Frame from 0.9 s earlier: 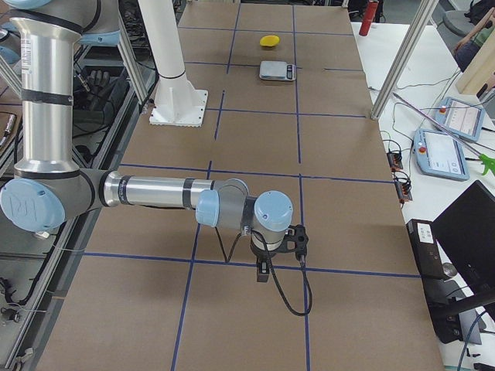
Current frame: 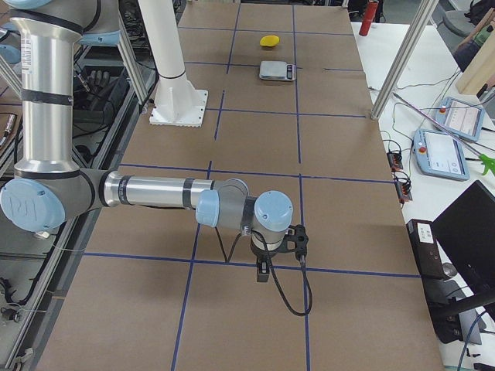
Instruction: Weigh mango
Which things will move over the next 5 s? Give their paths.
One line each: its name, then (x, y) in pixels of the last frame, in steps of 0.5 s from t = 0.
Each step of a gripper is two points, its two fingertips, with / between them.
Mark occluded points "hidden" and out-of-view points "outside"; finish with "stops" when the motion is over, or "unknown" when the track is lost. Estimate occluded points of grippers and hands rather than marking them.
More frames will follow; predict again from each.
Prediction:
yellow mango: (269, 41) (269, 41) (269, 41) (269, 42) (270, 42) (271, 49) (272, 57) (274, 60) (275, 63) stops
right gripper: outside outside (276, 29)/(276, 24) (274, 35)/(275, 30) (272, 43)/(273, 38) (272, 52)/(273, 47) (273, 60)/(273, 55) (274, 63)/(275, 58) (275, 66)/(276, 61) (277, 57)/(278, 52) (280, 34)/(281, 28)

